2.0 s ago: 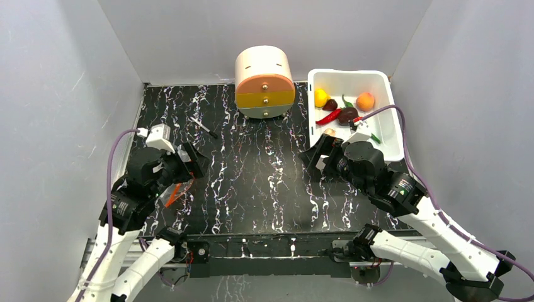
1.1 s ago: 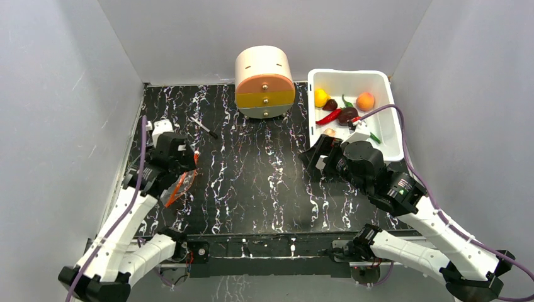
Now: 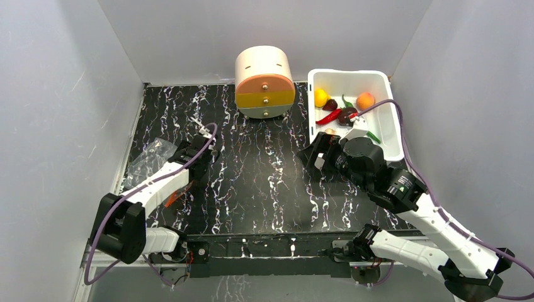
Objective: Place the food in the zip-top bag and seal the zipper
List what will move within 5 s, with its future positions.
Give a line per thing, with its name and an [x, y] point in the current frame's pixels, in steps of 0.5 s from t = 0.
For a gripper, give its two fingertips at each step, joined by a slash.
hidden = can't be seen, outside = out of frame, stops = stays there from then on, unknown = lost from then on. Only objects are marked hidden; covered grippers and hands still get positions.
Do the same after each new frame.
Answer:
clear zip-top bag with orange zipper: [161, 171] [161, 171] [175, 166] [199, 156] [224, 156] [233, 156] [244, 153] [260, 150] [252, 152] [242, 154] [233, 155]
robot's left gripper: [174, 163]/[189, 171] [181, 167]/[181, 167] [187, 158]/[187, 158] [201, 146]/[201, 146] [220, 144]/[220, 144] [228, 142]/[228, 142] [224, 142]/[224, 142] [231, 143]/[243, 143] [226, 145]/[239, 147] [216, 144]/[216, 144] [214, 146]/[214, 146]
robot's right gripper: [298, 154]/[321, 156] [301, 153]/[323, 155] [302, 155]/[323, 158] [280, 155]/[288, 156] [243, 156]/[251, 158] [231, 151]/[243, 153] [263, 145]/[263, 145] [266, 146]/[266, 146] [256, 149]/[256, 149] [258, 153]/[258, 153] [254, 164]/[254, 164]

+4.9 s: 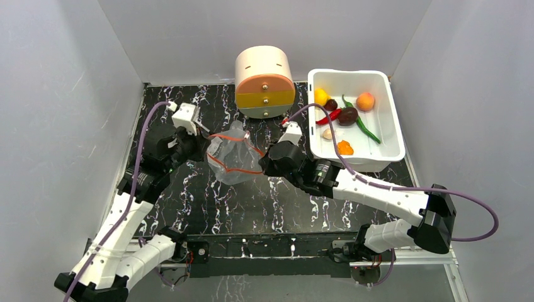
clear zip-top bag with orange zipper: [234, 154] [232, 161] [229, 164] [228, 163] [226, 161] stops
robot's left gripper: [209, 140]/[209, 140] [216, 153]/[216, 153] [214, 158]/[214, 158] [211, 157]/[211, 157] [210, 156]/[210, 156] [209, 156]/[209, 156] [209, 156]/[209, 156] [209, 156]/[209, 156] [210, 157]/[210, 157] [209, 156]/[209, 156] [209, 151]/[209, 151]
robot's right gripper: [260, 162]/[260, 162] [243, 170]/[254, 169] [255, 135]/[273, 132] [333, 101]/[346, 105] [350, 106]/[361, 116] [352, 108]/[361, 122] [346, 105]/[354, 120] [346, 109]/[352, 121] [349, 107]/[356, 118] [351, 105]/[359, 116] [342, 115]/[351, 124]

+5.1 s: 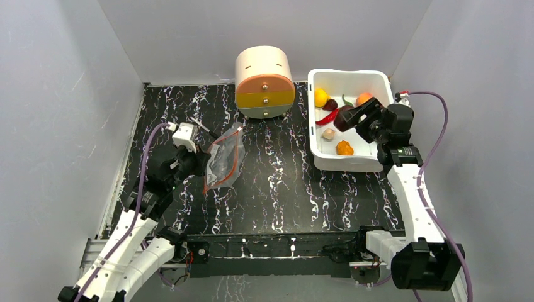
clear zip-top bag with orange zipper: [224, 157] [217, 143] [225, 155] [223, 160] [221, 160] [219, 160] [219, 162] [221, 166] stops
large dark purple fruit: [345, 120] [315, 135] [268, 150] [238, 158] [238, 162] [244, 165] [234, 167] [212, 170] [211, 173] stops
robot's left gripper: [209, 153]/[209, 153] [202, 138]/[202, 138] [216, 151]/[216, 151] [221, 156]/[221, 156] [221, 156]/[221, 156] [222, 157]/[222, 157] [223, 159]/[223, 159] [223, 163]/[223, 163] stops
robot's right gripper: [343, 114]/[353, 123] [311, 132]/[321, 139] [263, 148]/[273, 153] [232, 156]/[243, 161] [235, 158]/[247, 164] [240, 163]/[253, 168] [235, 164]/[251, 170] [243, 163]/[254, 163] [286, 120]/[297, 120] [330, 93]/[342, 97] [325, 99]/[336, 104]

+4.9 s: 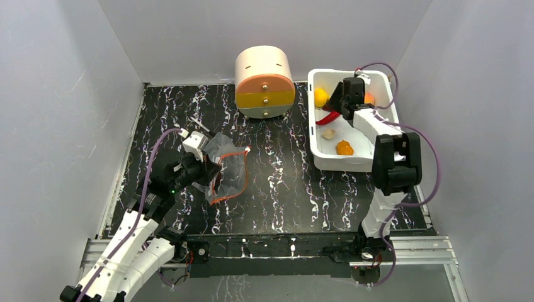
yellow lemon: [320, 98] [320, 98] [320, 99] [321, 101] [322, 104] [329, 109] [336, 113] [328, 114] [309, 120] [295, 144] [273, 156]
small dark fig: [330, 105] [330, 105] [331, 107] [332, 109] [332, 112] hidden hidden hidden hidden [335, 116] [335, 116]
robot's right gripper: [331, 102]/[340, 107] [321, 94]/[335, 99] [316, 93]/[331, 95] [315, 94]/[329, 95] [317, 95]/[326, 96] [322, 100]/[332, 102] [331, 110]/[340, 113] [334, 108]/[344, 111] [315, 113]/[326, 114] [306, 130]/[315, 128] [286, 149]/[292, 147]

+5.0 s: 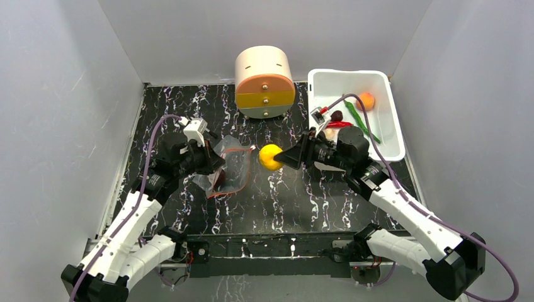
clear zip-top bag with orange zipper: [225, 167] [227, 168] [230, 169] [237, 171] [230, 170] [231, 171] [228, 169] stops
large dark purple fruit: [217, 177] [220, 178] [226, 181] [231, 183] [222, 183] [224, 185] [222, 184] stops
yellow lemon: [271, 157] [252, 172] [242, 174] [241, 176] [243, 180] [235, 180] [232, 177] stops
robot's right gripper: [276, 156]/[281, 153] [256, 172]/[259, 168] [246, 173]/[249, 169] [244, 175]/[249, 172] [241, 167]/[251, 164] [240, 157]/[251, 153] [277, 101]/[294, 98] [328, 97]/[344, 98] [342, 106]/[356, 107] [352, 94]/[370, 94] [353, 95]/[372, 95]

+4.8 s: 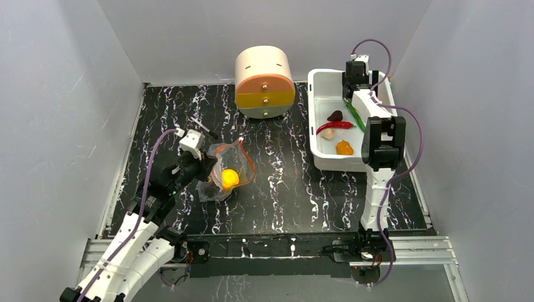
large dark purple fruit: [220, 184] [220, 184] [220, 184] [220, 183] [219, 183] [219, 183] [218, 180] [218, 179] [223, 176] [229, 174] [230, 177]
yellow lemon: [229, 179] [229, 179] [229, 179] [229, 179] [228, 179] [228, 179] [227, 178] [227, 178] [232, 178] [239, 177] [241, 180]
orange peach: hidden hidden hidden hidden hidden hidden hidden [322, 112] [277, 139] [248, 163] [239, 171]
robot's right gripper: [354, 92]/[372, 92] [357, 95]/[375, 95] [359, 97]/[377, 96] [359, 98]/[374, 98] [360, 98]/[372, 98] [358, 102]/[370, 102] [341, 97]/[354, 98] [329, 101]/[343, 102] [290, 125]/[302, 124] [255, 157]/[263, 152] [238, 170]/[247, 164]

